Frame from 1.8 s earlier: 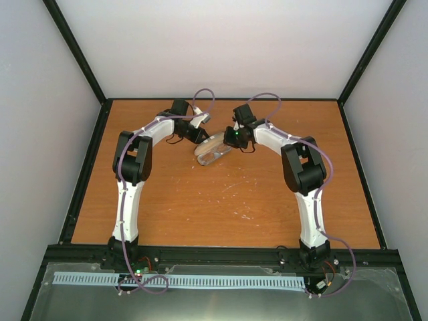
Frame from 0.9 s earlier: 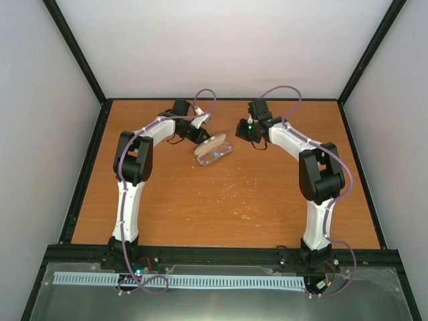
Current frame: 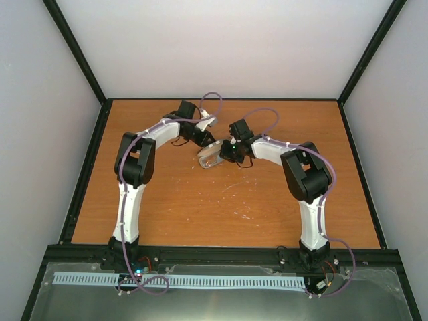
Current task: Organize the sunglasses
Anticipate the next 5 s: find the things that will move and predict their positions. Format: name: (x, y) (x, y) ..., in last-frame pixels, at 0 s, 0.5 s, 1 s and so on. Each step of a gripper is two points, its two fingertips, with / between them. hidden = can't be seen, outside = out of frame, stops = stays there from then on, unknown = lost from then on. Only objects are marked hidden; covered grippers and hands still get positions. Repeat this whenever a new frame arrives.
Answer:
plaid glasses case: (215, 153) (217, 154) (219, 155) (218, 154) (218, 153) (218, 152) (219, 152) (219, 152) (219, 150) (221, 149) (223, 148)
clear pink sunglasses: (217, 157) (219, 158) (221, 159) (220, 158) (219, 156) (220, 155) (220, 155) (221, 153) (221, 152) (223, 150) (226, 148)
robot's right gripper: (221, 156)/(221, 156) (228, 158)/(228, 158) (230, 167)/(231, 167) (226, 164)/(226, 164) (225, 162)/(225, 162) (225, 161)/(225, 161) (225, 161)/(225, 161) (227, 159)/(228, 159) (227, 157)/(227, 157) (226, 153)/(227, 153) (231, 144)/(231, 144)

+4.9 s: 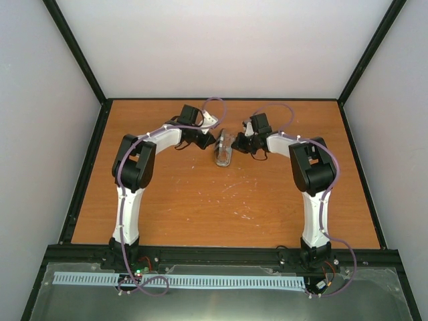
robot's left gripper: (216, 142)/(216, 142) (208, 152)/(209, 152) (209, 149)/(210, 150) (210, 146)/(211, 147) (211, 142)/(212, 142) stops
robot's right gripper: (231, 146)/(231, 146) (225, 134)/(225, 134) (220, 131)/(224, 132) (223, 149)/(226, 149) (223, 152)/(224, 152) (222, 150)/(225, 151) (228, 143)/(231, 143) (227, 143)/(230, 143) (223, 148)/(226, 149) (222, 148)/(225, 149) (222, 148)/(222, 148)

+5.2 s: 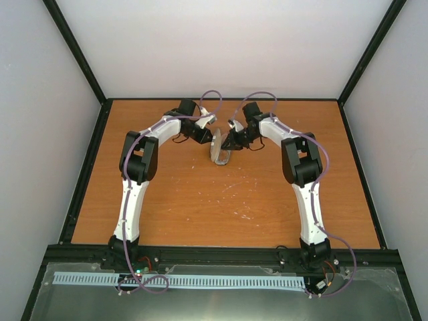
plaid glasses case: (221, 147) (221, 147) (222, 147) (222, 147) (219, 149) (215, 152) (213, 154) stops
clear pink sunglasses: (224, 147) (225, 147) (225, 147) (225, 147) (223, 150) (219, 154) (217, 156) stops
robot's left gripper: (213, 140)/(213, 140) (213, 139)/(214, 140) (213, 139)/(214, 139) (213, 139)/(213, 139) (213, 139)/(214, 139) (214, 140)/(215, 140) (173, 139)/(174, 139) (182, 133)/(183, 133) (201, 139)/(202, 139) (205, 143)/(205, 143) (211, 149)/(211, 149)
robot's right gripper: (222, 148)/(223, 149) (228, 130)/(228, 130) (231, 129)/(232, 129) (229, 127)/(229, 127) (226, 132)/(227, 132) (224, 144)/(224, 144) (226, 142)/(226, 142) (239, 148)/(239, 148) (226, 167)/(226, 167) (222, 160)/(222, 160) (223, 163)/(223, 163)

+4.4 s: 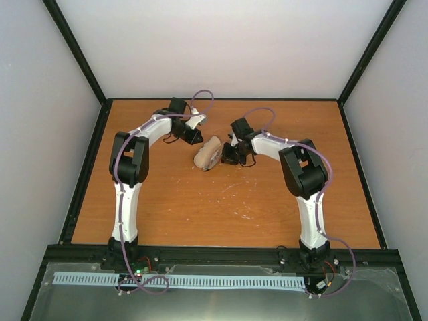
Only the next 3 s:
plaid glasses case: (209, 153) (211, 153) (214, 153) (220, 158) (224, 167) stops
robot's left gripper: (202, 141)/(203, 141) (210, 148)/(210, 148) (216, 148)/(216, 148) (221, 150)/(221, 150) (222, 147)/(222, 147) (171, 118)/(187, 122) (150, 115)/(167, 119)
robot's right gripper: (222, 162)/(223, 162) (223, 163)/(223, 163) (219, 158)/(219, 158) (232, 164)/(232, 164) (249, 155)/(249, 155) (281, 146)/(282, 146) (290, 149)/(290, 149)

